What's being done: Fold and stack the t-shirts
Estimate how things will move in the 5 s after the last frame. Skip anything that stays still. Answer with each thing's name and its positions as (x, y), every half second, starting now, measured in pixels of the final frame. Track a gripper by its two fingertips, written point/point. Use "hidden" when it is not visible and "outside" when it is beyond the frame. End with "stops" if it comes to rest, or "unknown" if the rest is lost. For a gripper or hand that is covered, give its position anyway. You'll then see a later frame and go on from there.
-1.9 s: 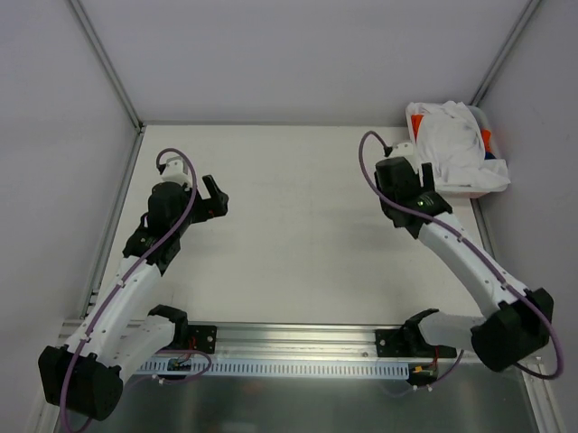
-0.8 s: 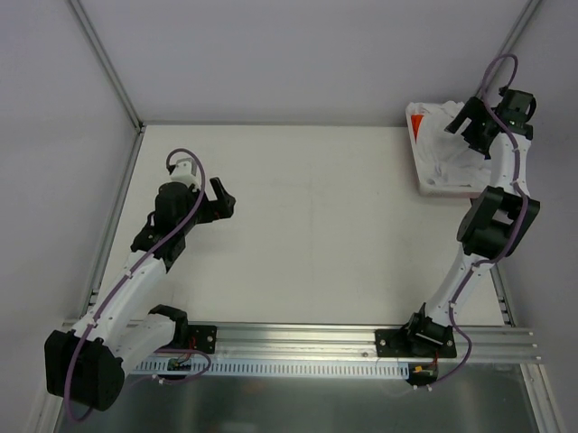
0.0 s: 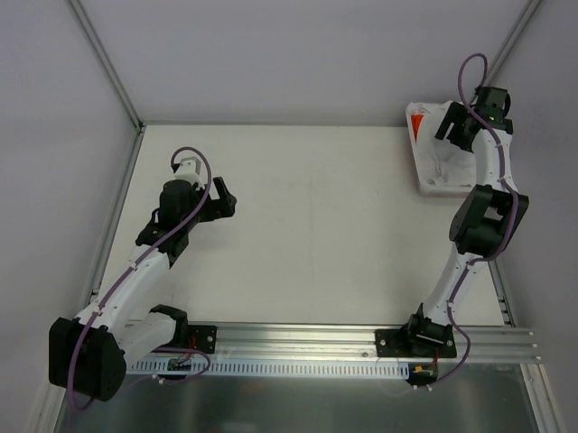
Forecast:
white t-shirt: (454, 149) (454, 149) (454, 147) (399, 116) (366, 165) (351, 206) stops
robot's left gripper: (204, 202)/(234, 198) (203, 202)/(233, 199) (201, 203)/(230, 198) (205, 184)/(235, 180) (199, 175)/(230, 171) (207, 200)/(236, 195) (218, 213)/(246, 210) (218, 215)/(246, 214) stops
robot's right gripper: (439, 138)/(462, 148) (449, 151)/(460, 154) (449, 141)/(449, 141) (439, 46)/(440, 46) (391, 45)/(392, 45) (363, 206)/(388, 211) (324, 212)/(350, 204) (302, 226)/(325, 216) (306, 226)/(316, 222) (305, 231)/(309, 228) (287, 235)/(303, 226)

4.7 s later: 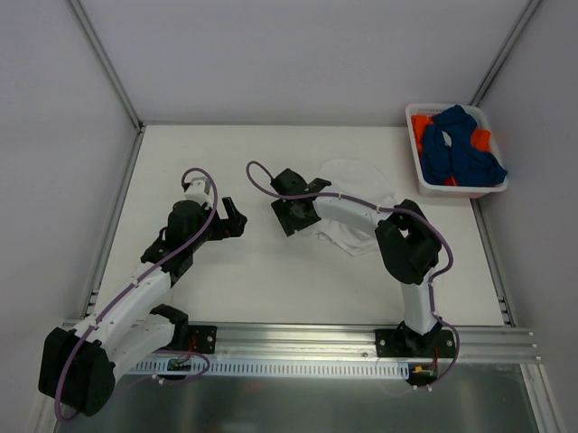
white t-shirt: (353, 208) (353, 208) (351, 208) (306, 181) (310, 190) (322, 245) (330, 272) (335, 272) (335, 272) (333, 265) (316, 242)
robot's left gripper: (216, 219)/(245, 217) (216, 219)/(245, 217) (213, 220)/(242, 218) (213, 220)/(242, 218) (213, 218)/(242, 216) (215, 222)/(243, 219) (237, 239)/(265, 239) (261, 233)/(284, 235) (273, 239)/(275, 239) (263, 232)/(264, 232) (252, 172)/(254, 172)
robot's right gripper: (291, 232)/(307, 224) (289, 237)/(303, 229) (298, 233)/(298, 233) (277, 128)/(277, 128) (426, 128)/(427, 128) (401, 215)/(401, 215) (386, 239)/(420, 237) (369, 237)/(403, 236) (358, 237)/(391, 235) (340, 232)/(371, 228) (339, 217)/(369, 213)

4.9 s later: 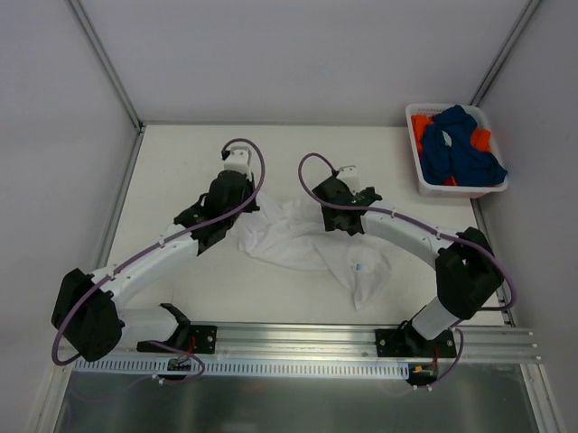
white t-shirt: (319, 243) (296, 239) (281, 237) (281, 237) (281, 237) (282, 240) (281, 251) (290, 270) (297, 283) stops
robot's left gripper: (254, 189)/(255, 189) (225, 176)/(226, 176) (217, 207)/(218, 207) (221, 216)/(222, 216) (218, 216)/(219, 216) (215, 217)/(216, 217) (214, 217)/(216, 217) (214, 219)/(215, 219) (214, 221)/(215, 221) (212, 224)/(214, 224) (212, 226)/(213, 226)
robot's right gripper: (339, 222)/(369, 218) (333, 206)/(362, 202) (307, 192)/(336, 190) (285, 202)/(308, 200) (283, 215)/(299, 214) (290, 220)/(290, 220) (293, 237)/(293, 237) (301, 300)/(301, 300) (278, 340)/(304, 320) (288, 289)/(320, 274) (285, 275)/(313, 264)

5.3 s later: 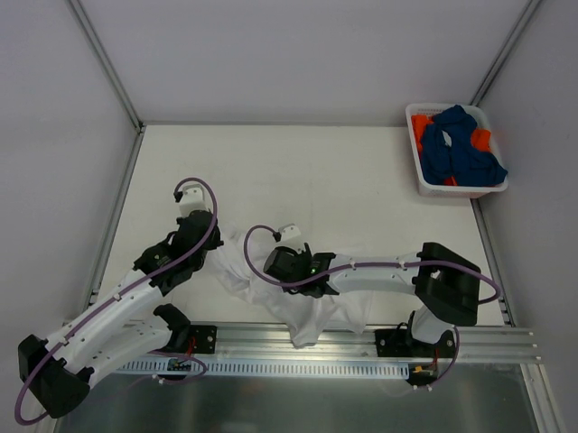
white t-shirt: (297, 284) (297, 287) (295, 292) (289, 299) (287, 307) (288, 310) (289, 311) (295, 301) (308, 292) stops
robot's left gripper: (211, 227)/(212, 227) (213, 229)/(214, 229) (217, 226)/(218, 226) (224, 210)/(225, 210) (217, 218)/(218, 218) (213, 239)/(215, 238) (212, 239)/(213, 239) (211, 234)/(213, 234) (211, 236)/(212, 236) stops
robot's right gripper: (287, 277)/(301, 271) (297, 275)/(297, 275) (298, 320)/(298, 320) (298, 377)/(299, 376) (284, 365)/(316, 341) (296, 295)/(322, 285) (288, 284)/(294, 281) (296, 269)/(322, 262) (313, 252)/(340, 248) (326, 244)/(355, 243) (333, 251)/(361, 250)

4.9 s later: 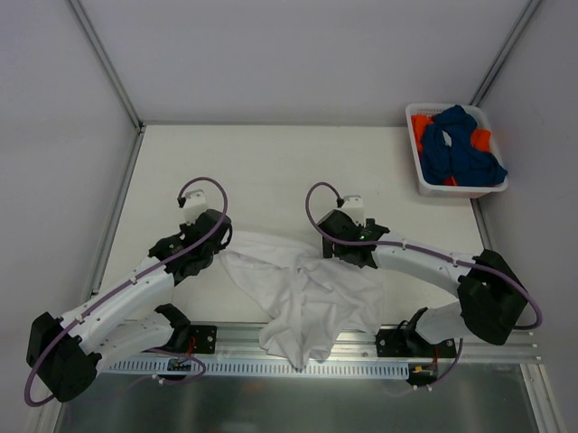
white t-shirt: (309, 290) (309, 290) (310, 290) (301, 262) (303, 221) (309, 173) (349, 233) (327, 253) (323, 209) (325, 197) (325, 196)
robot's left gripper: (209, 238)/(210, 237) (207, 239)/(208, 239) (205, 240)/(206, 240) (201, 208)/(202, 208) (187, 159)/(189, 158) (153, 122)/(154, 122) (128, 166)/(129, 166) (199, 141)/(200, 141) (220, 148)/(227, 147) (205, 133)/(234, 129) (237, 179)/(269, 177)
robot's right gripper: (333, 248)/(361, 247) (335, 254)/(358, 255) (345, 251)/(345, 251) (368, 194)/(368, 194) (401, 136)/(401, 136) (478, 113)/(478, 113) outside (440, 136)/(440, 136) (370, 118)/(373, 119) (355, 127)/(382, 129) (353, 149)/(384, 149)

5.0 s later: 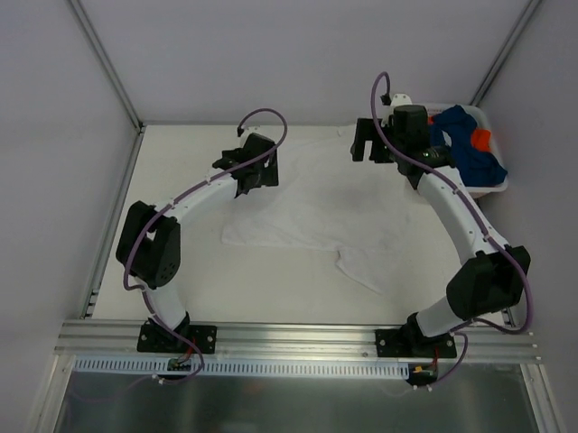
white t-shirt: (325, 196) (325, 196) (325, 196) (324, 200) (323, 205) (318, 216) stops
robot's left gripper: (237, 179)/(269, 177) (234, 208)/(266, 206) (250, 215)/(251, 215) (247, 226)/(248, 226) (237, 240)/(238, 240) (226, 251)/(228, 251) (212, 186)/(246, 178) (216, 154)/(245, 148) (204, 126)/(231, 116) (220, 149)/(244, 139) (224, 159)/(248, 148)
robot's right gripper: (353, 150)/(384, 149) (360, 205)/(390, 207) (368, 229)/(368, 229) (356, 243)/(356, 243) (346, 260)/(346, 260) (340, 281)/(340, 281) (341, 213)/(377, 213) (358, 176)/(388, 181) (369, 120)/(395, 131) (370, 151)/(395, 162) (368, 156)/(393, 166)

